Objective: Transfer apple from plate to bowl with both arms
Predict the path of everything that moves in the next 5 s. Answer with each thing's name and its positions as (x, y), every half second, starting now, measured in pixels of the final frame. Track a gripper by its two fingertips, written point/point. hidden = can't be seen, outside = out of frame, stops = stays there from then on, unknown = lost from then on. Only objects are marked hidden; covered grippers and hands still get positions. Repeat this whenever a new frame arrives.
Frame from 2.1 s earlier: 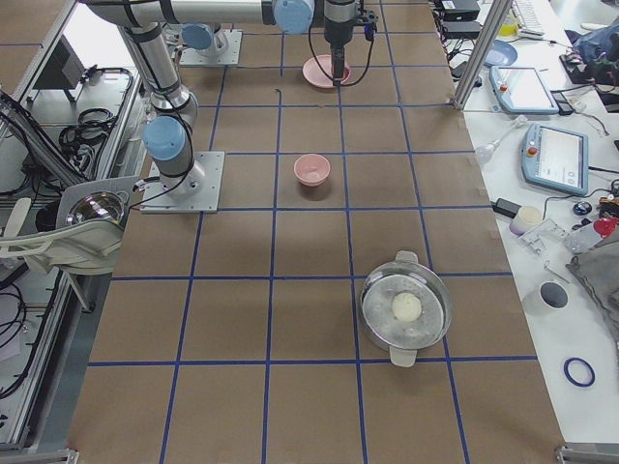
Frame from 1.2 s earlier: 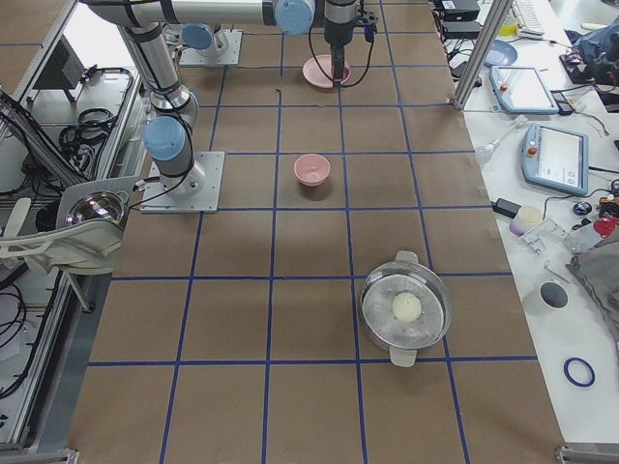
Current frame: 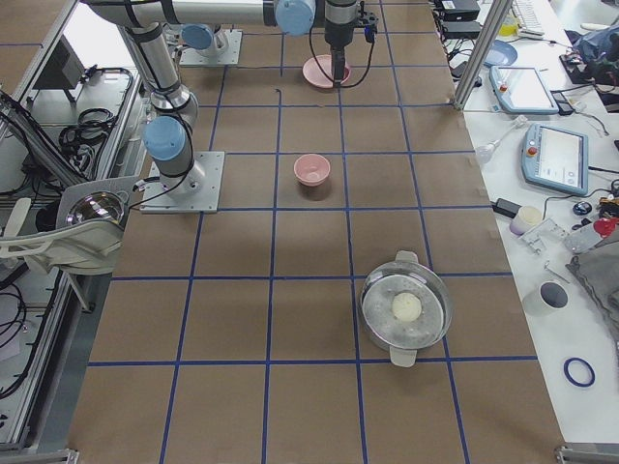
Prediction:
small pink bowl: (311, 169) (311, 169) (311, 169) (311, 169) (311, 169) (311, 169) (312, 169) (314, 168) (324, 150) (325, 127) (323, 122)
red and yellow apple: hidden hidden (339, 70) (339, 70) (339, 70) (339, 70) (339, 70) (340, 69) (340, 66) (342, 54) (341, 51)
right gripper: (337, 88)/(337, 83) (339, 92)/(339, 87) (342, 96)/(342, 91) (337, 122)/(337, 116) (331, 154)/(331, 148) (325, 187)/(325, 179) (322, 193)/(322, 187) (322, 188)/(322, 184) (329, 169)/(329, 166) (331, 144)/(331, 141) (328, 138)/(328, 134)
left gripper: outside outside outside outside outside (346, 68)/(346, 61) (345, 71)/(345, 63) (343, 74)/(343, 66) (344, 70)/(344, 63) (346, 58)/(346, 51) (345, 55)/(345, 48)

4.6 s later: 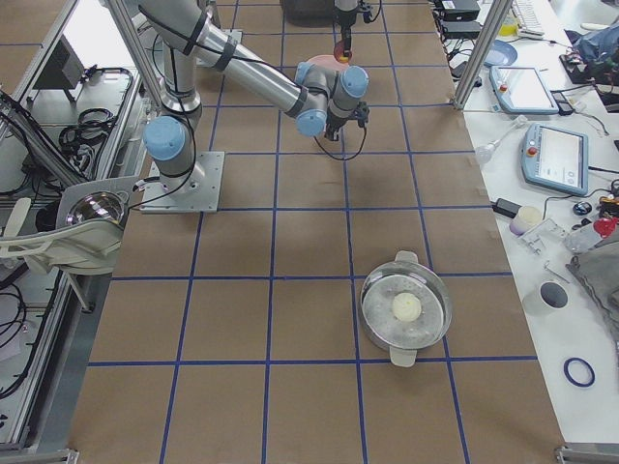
red and yellow apple: (342, 52) (341, 50) (339, 54) (335, 68) (331, 83) (328, 96) (325, 106) (324, 112) (323, 116) stops
right gripper: (331, 140)/(331, 137) (328, 137)/(328, 134) (328, 134)/(328, 130) (336, 131)/(336, 126) (343, 128)/(343, 122) (349, 119)/(349, 114) (352, 113)/(352, 108) (353, 112)/(353, 106) stops
left gripper: (346, 56)/(346, 49) (345, 55)/(345, 48) (343, 59)/(343, 52) (339, 72)/(339, 65) (334, 85)/(334, 78) (331, 99)/(331, 91) (329, 109)/(329, 101) (327, 115)/(327, 108) stops

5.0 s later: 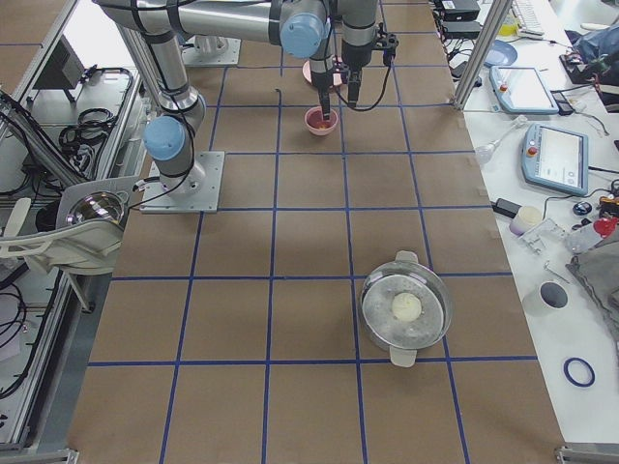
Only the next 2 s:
right gripper: (351, 108)/(351, 102) (350, 107)/(350, 101) (348, 101)/(348, 95) (345, 87)/(345, 82) (342, 81)/(342, 76)
left gripper: (326, 120)/(326, 111) (334, 91)/(334, 83) (339, 72)/(339, 65) outside outside

